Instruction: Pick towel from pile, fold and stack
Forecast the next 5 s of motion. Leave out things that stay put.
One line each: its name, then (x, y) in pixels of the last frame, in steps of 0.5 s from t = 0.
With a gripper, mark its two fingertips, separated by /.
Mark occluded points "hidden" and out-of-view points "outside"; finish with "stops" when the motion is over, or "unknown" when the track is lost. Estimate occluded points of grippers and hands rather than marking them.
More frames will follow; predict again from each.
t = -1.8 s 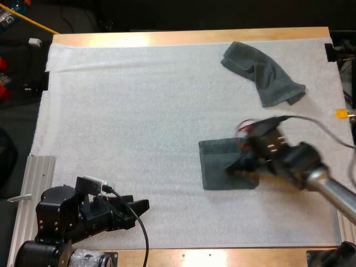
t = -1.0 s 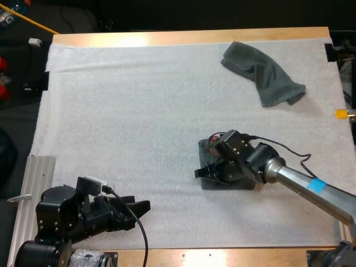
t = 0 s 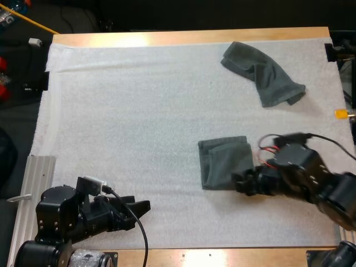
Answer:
folded dark green towel: (226, 164) (226, 164) (226, 164) (226, 164) (226, 164) (228, 164) (230, 164) (221, 164) (170, 163) (119, 162) (98, 162)
robot's left gripper: (135, 202)/(148, 203) (134, 197)/(150, 199) (146, 181)/(163, 178) (182, 174)/(200, 170) (195, 167)/(213, 160) (200, 168)/(217, 158) (222, 175)/(240, 166) (226, 177)/(229, 176) (149, 161)/(151, 160) (90, 164)/(92, 164) (69, 160)/(93, 159)
robot's right gripper: (235, 176)/(256, 163) (255, 180)/(278, 168) (255, 179)/(278, 167) (255, 179)/(278, 167) (255, 179)/(278, 167) (255, 179)/(278, 167) (255, 180)/(277, 168) stops

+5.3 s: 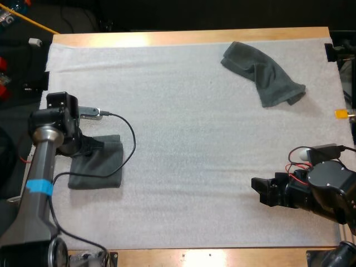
robot's left gripper: (64, 146)/(89, 143) (90, 148)/(112, 143) (89, 150)/(110, 144) (91, 160)/(111, 153) (85, 136)/(106, 130) (109, 132)/(132, 131) (99, 142)/(124, 143) (78, 151)/(105, 151) (62, 171)/(92, 172) (62, 215)/(92, 216) (69, 233)/(97, 235)
robot's right gripper: (253, 182)/(275, 169) (253, 182)/(275, 169) (253, 182)/(275, 169) (253, 182)/(275, 169) (252, 181)/(274, 168) (259, 158)/(283, 147) (306, 146)/(334, 141) (322, 158)/(352, 151) (335, 172)/outside (344, 196)/outside (347, 213)/outside

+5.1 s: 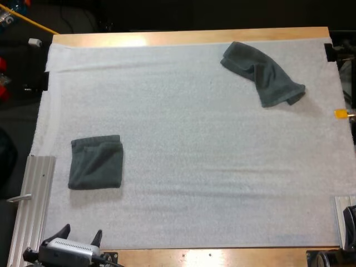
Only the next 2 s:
robot's left gripper: (69, 232)/(97, 234) (62, 200)/(92, 204) (79, 195)/(106, 197) stops
robot's right gripper: (346, 212)/outside (337, 188)/outside (330, 187)/outside (323, 190)/(354, 184) (323, 190)/(354, 184)

